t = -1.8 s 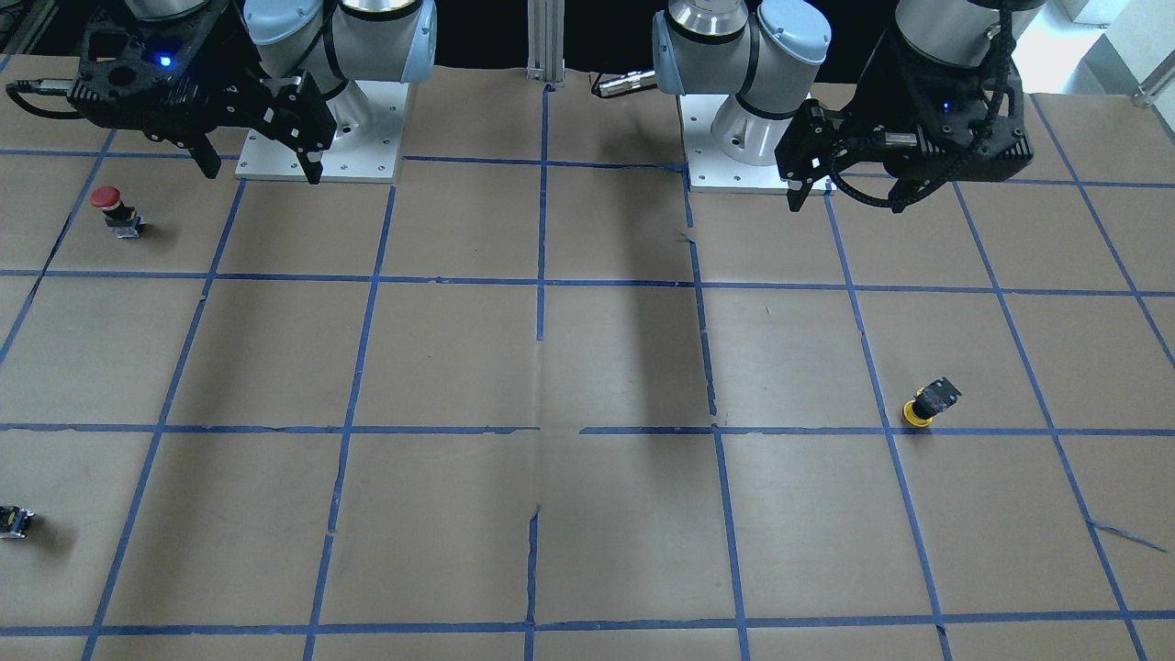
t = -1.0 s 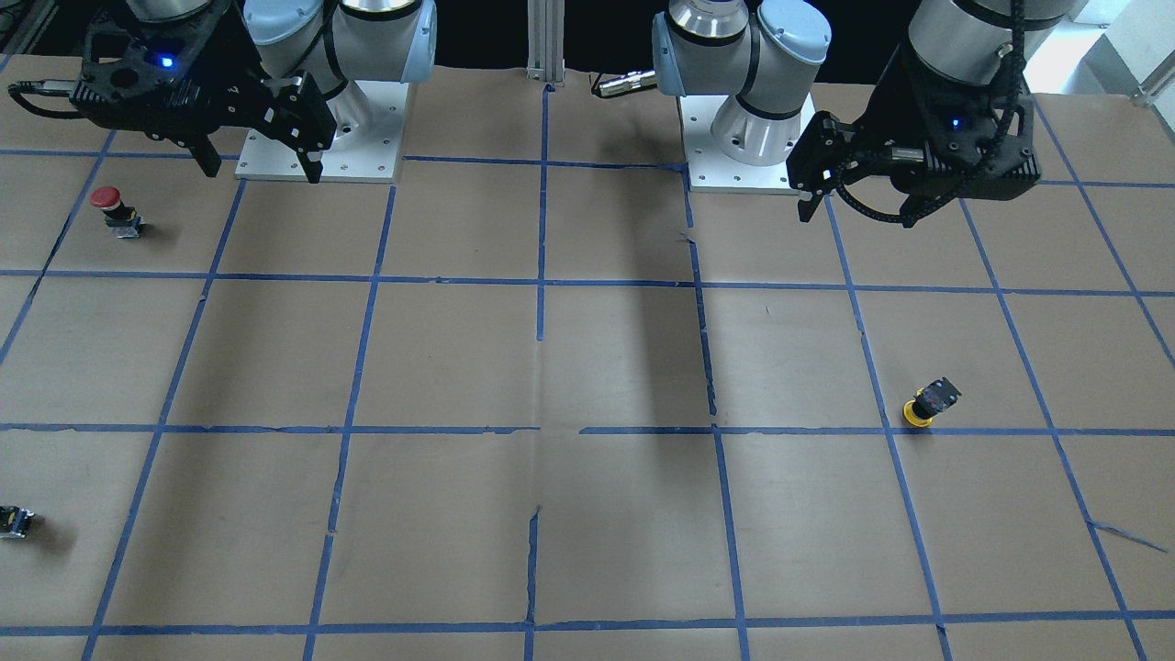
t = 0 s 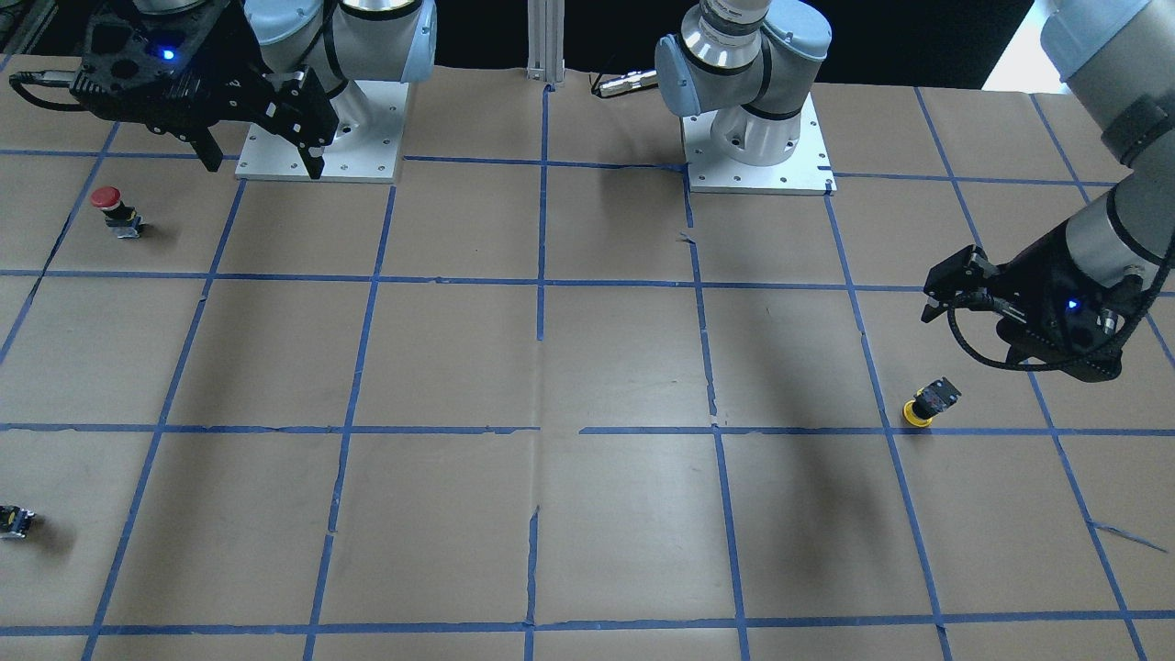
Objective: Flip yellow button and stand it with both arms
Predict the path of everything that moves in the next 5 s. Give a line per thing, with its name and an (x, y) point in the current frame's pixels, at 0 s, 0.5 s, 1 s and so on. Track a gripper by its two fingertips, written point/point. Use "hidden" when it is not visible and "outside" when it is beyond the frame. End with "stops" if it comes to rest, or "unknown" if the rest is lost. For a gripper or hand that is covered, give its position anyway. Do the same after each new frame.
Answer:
yellow push button: (931, 402) (931, 402) (931, 402) (931, 402) (931, 402) (931, 402) (931, 402) (908, 388) (835, 350) (718, 292) (603, 234)
robot's left gripper: (1007, 357)/(929, 319) (1013, 399)/(947, 351) (981, 417)/(927, 367) (959, 414)/(910, 365) (955, 420)/(911, 372) (951, 420)/(912, 377) (945, 412)/(925, 390) (933, 402)/(913, 380) (863, 374)/(843, 350) (745, 331)/(727, 305) (617, 239)/(599, 207)
robot's right gripper: (315, 171)/(222, 163) (314, 171)/(221, 162) (313, 171)/(220, 163) (311, 172)/(218, 163) (313, 170)/(220, 162) (313, 172)/(221, 164) (300, 176)/(212, 165) (311, 180)/(238, 165) (324, 181)/(263, 161) (342, 201)/(308, 169) (328, 204)/(309, 165)

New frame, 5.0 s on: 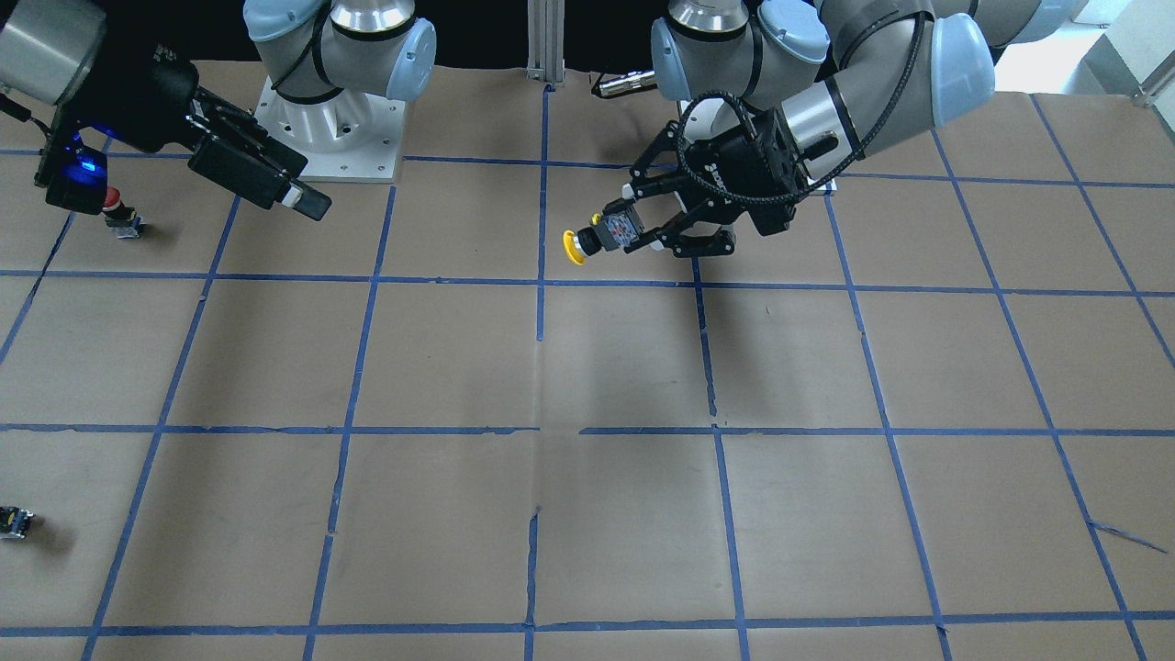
yellow push button: (604, 235) (561, 183) (518, 130) (485, 90) stops
robot's left gripper: (619, 242)/(602, 210) (540, 144)/(525, 106) (509, 98)/(500, 54) (506, 115)/(498, 73) stops
robot's right gripper: (328, 204)/(308, 165) (335, 197)/(331, 147) (350, 180)/(355, 117) (371, 155)/(382, 83) (392, 150)/(405, 78) (434, 133)/(441, 62) (442, 119)/(447, 47) (447, 110)/(451, 39) (454, 107)/(457, 37) (459, 110)/(461, 40) (467, 96)/(468, 54)

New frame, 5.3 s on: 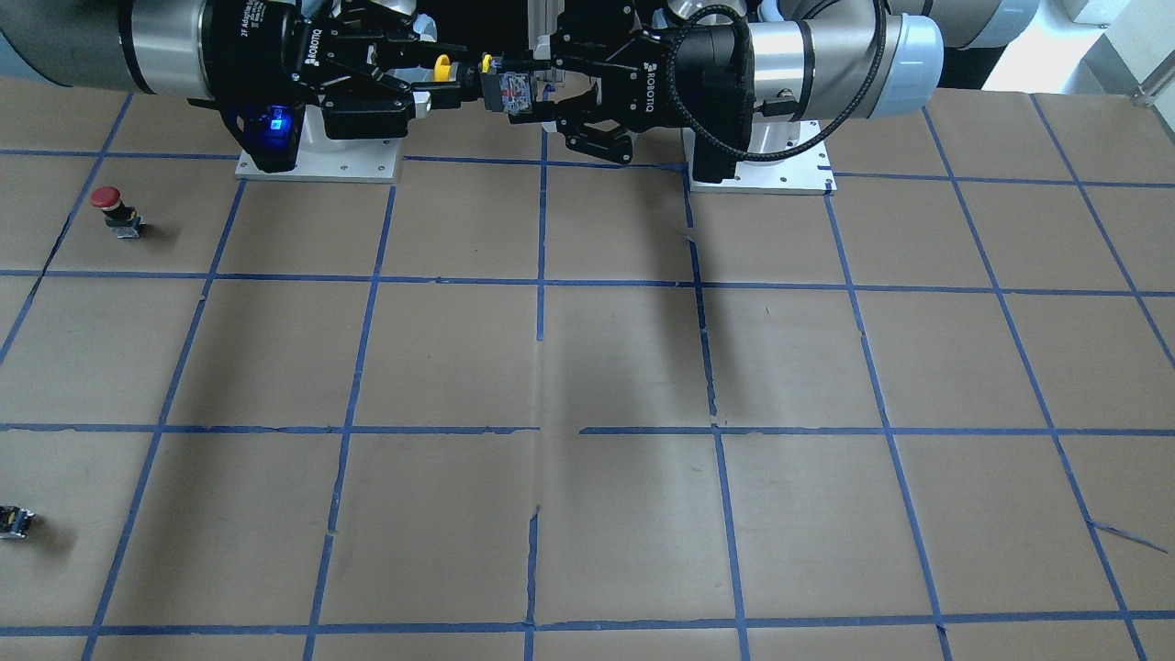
yellow push button: (485, 84) (485, 82) (456, 95) (373, 138) (289, 181) (204, 220) (119, 258) (34, 297) (22, 325) (28, 351) (41, 361)
robot's left gripper: (505, 110)/(499, 66) (506, 112)/(499, 65) (527, 133)/(515, 44) (582, 203)/(561, 134) (684, 282)/(628, 251) (769, 273)/(692, 262) (833, 251)/(741, 245) (856, 234)/(762, 224) (859, 248)/(770, 241) (853, 254)/(764, 249) (851, 257)/(762, 253)
robot's right gripper: (468, 91)/(470, 56) (468, 88)/(469, 56) (455, 91)/(457, 59) (346, 125)/(349, 96) (271, 184)/(267, 161) (192, 210)/(170, 200) (105, 236)/(73, 243) (18, 278)/outside (3, 315)/outside (22, 332)/outside (37, 339)/(11, 364)

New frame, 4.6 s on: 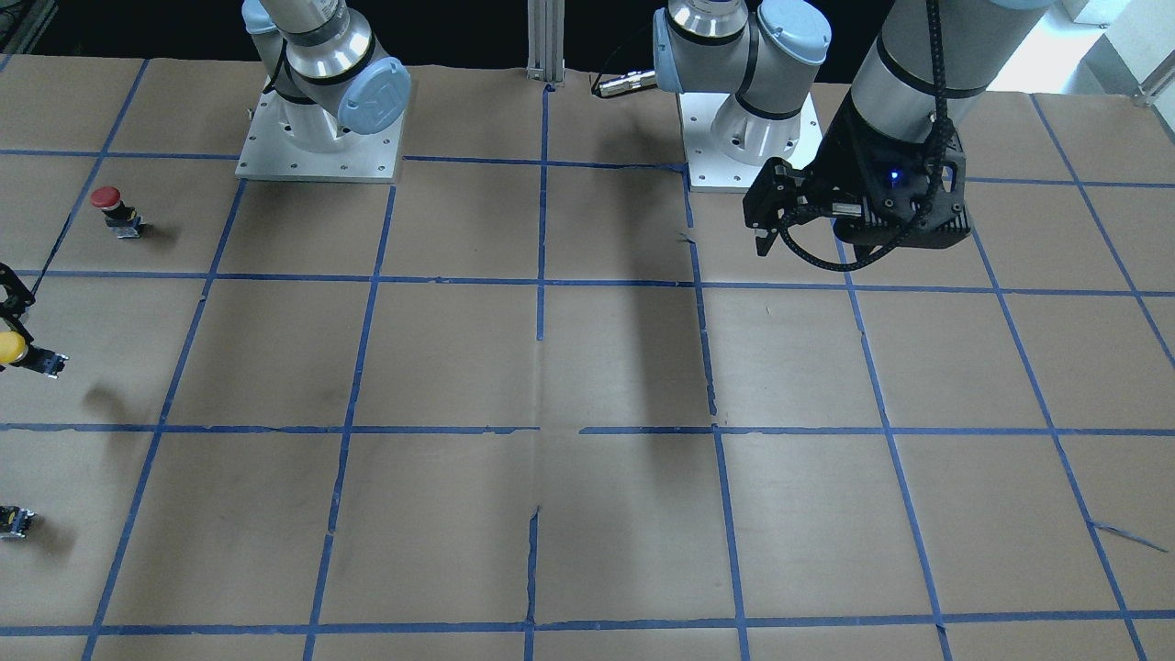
yellow push button: (29, 354) (43, 362) (51, 369) (51, 374) stops
robot's right gripper: (26, 334)/outside (39, 340)/(13, 365) (53, 348)/(29, 374) (51, 352)/(27, 377) (49, 359)/(24, 384) (53, 348)/(13, 389) (46, 333)/outside (41, 285)/outside (99, 275)/(13, 279) (222, 254)/(147, 233) (307, 206)/(228, 182)

